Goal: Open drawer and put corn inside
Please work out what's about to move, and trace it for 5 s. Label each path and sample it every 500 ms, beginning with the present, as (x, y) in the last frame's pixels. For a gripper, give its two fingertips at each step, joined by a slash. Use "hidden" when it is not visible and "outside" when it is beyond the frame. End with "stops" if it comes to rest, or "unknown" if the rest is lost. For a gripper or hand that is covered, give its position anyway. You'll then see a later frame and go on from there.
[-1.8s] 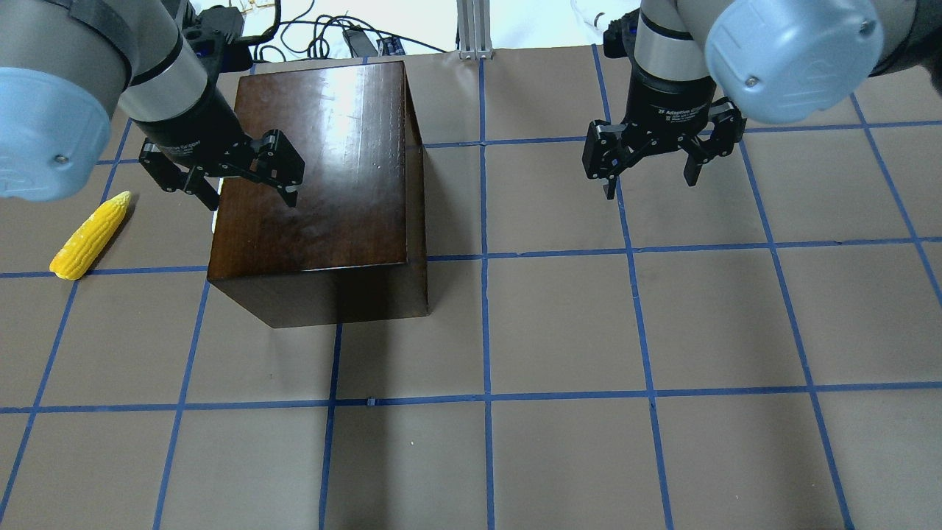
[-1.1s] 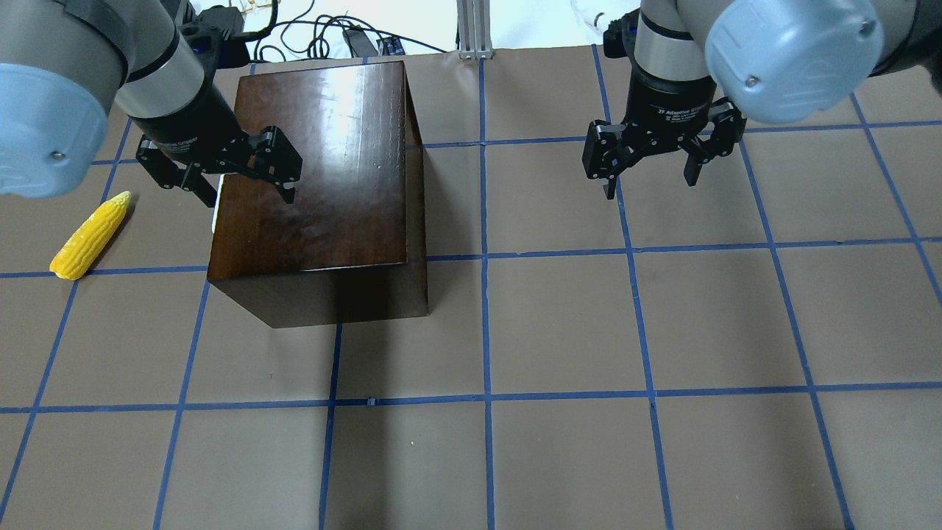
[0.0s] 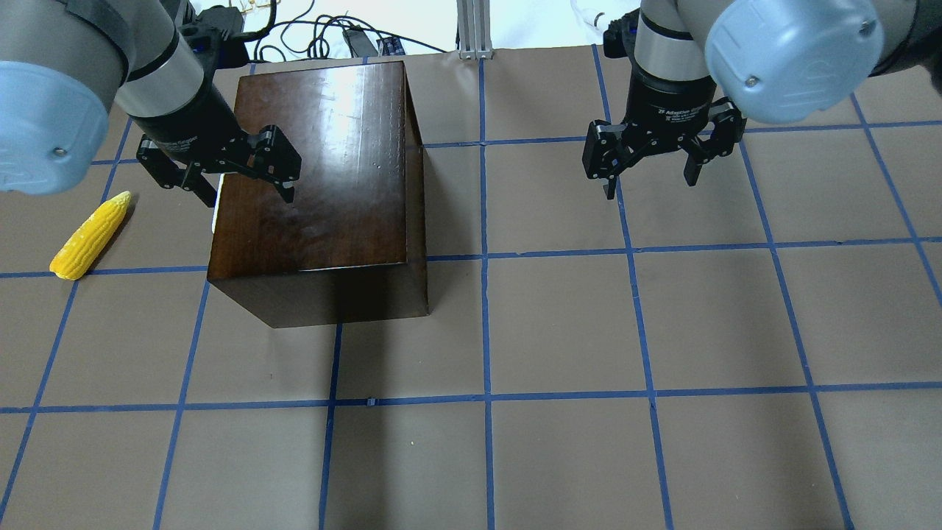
robot's left gripper: (220, 202)/(291, 198) (224, 205)/(293, 201) (224, 207)/(294, 202) (212, 197)/(282, 192) (167, 179)/(235, 168) (106, 164)/(171, 155) (83, 180)/(139, 177) (117, 188)/(162, 183) (147, 190)/(188, 182) (167, 193)/(205, 180) (182, 194)/(220, 180)

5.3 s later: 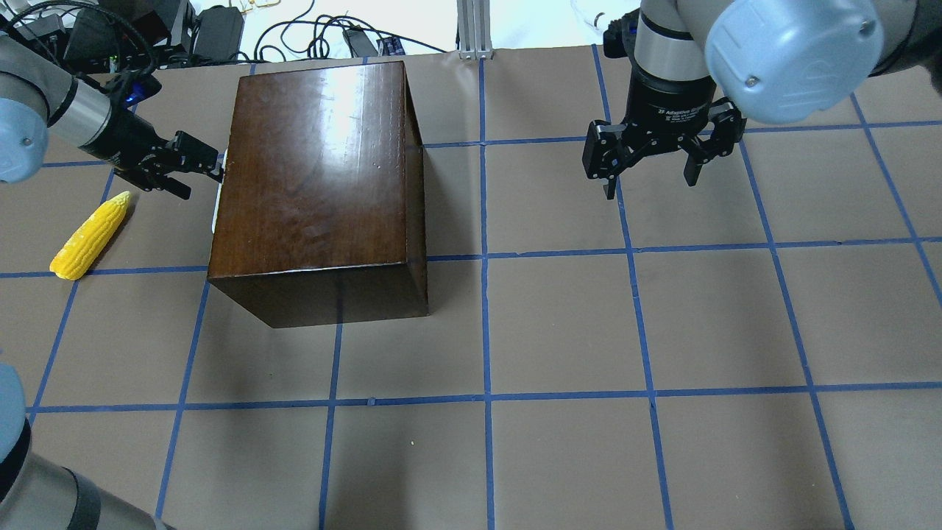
wooden drawer with dark front: (309, 191) (309, 191) (309, 191) (309, 191) (304, 191) (299, 191) (286, 193) (270, 194) (256, 195) (244, 196) (238, 197)
robot's left gripper: (192, 194)/(230, 181) (195, 194)/(232, 182) (199, 201)/(237, 189) (201, 205)/(237, 193) (199, 206)/(235, 193) (187, 205)/(224, 193) (175, 207)/(212, 196) (154, 208)/(192, 199) (145, 204)/(183, 196) (132, 208)/(170, 200) (126, 206)/(164, 199)

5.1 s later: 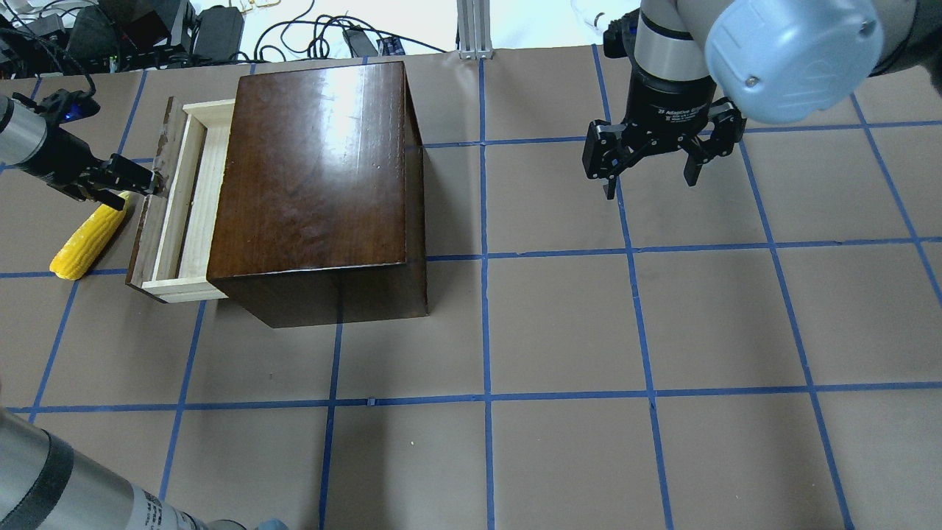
yellow corn cob: (91, 236) (91, 236) (91, 236) (91, 236) (91, 236) (91, 236) (91, 236) (91, 237) (86, 234) (67, 215) (50, 183)
robot's left gripper: (124, 205)/(162, 198) (110, 204)/(150, 197) (86, 196)/(128, 189) (48, 196)/(91, 199) (37, 206)/(73, 221) (44, 222)/(75, 244) (61, 237)/(88, 260) (68, 242)/(93, 264) (73, 251)/(85, 262) (56, 232)/(65, 239) (35, 203)/(46, 208)

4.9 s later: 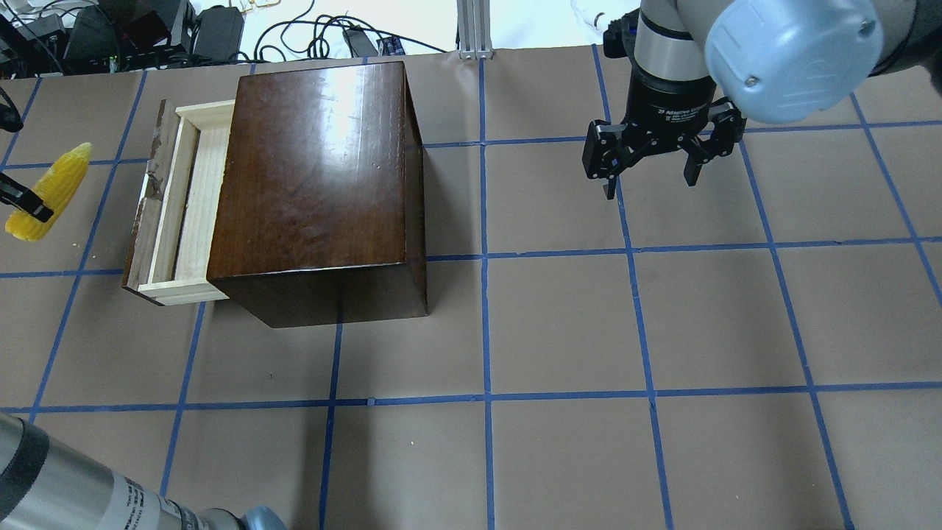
yellow corn cob: (49, 193) (53, 157) (99, 134) (159, 140) (188, 170) (199, 183) (204, 189) stops
robot's left gripper: (38, 213)/(49, 218) (40, 180)/(53, 183) (91, 157)/(105, 158) (166, 170)/(180, 168) (187, 195)/(200, 194) (195, 204)/(208, 203) (198, 206)/(220, 204) (176, 200)/(223, 194) (163, 185)/(214, 179) (147, 165)/(204, 157) (182, 152)/(247, 148)

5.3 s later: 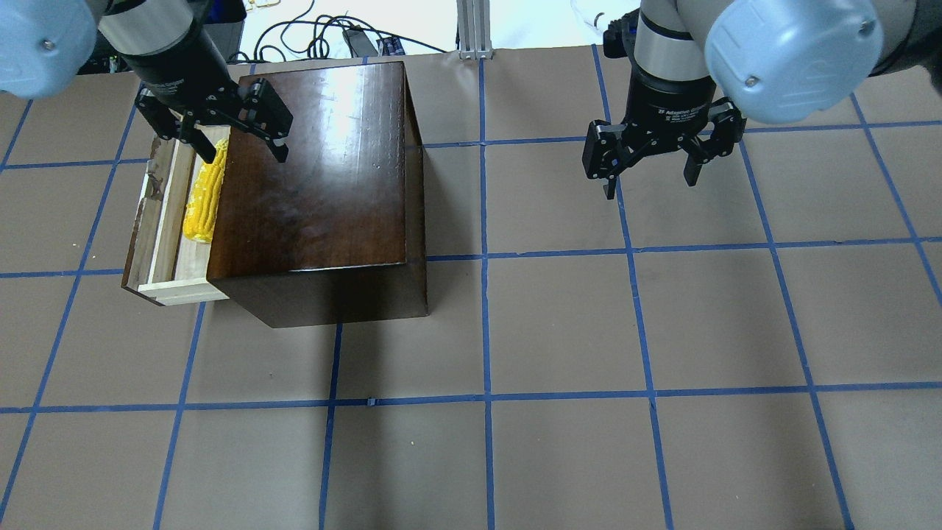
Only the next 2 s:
robot's left gripper: (215, 159)/(282, 158) (233, 192)/(300, 193) (224, 203)/(294, 203) (215, 200)/(286, 201) (215, 200)/(287, 201)

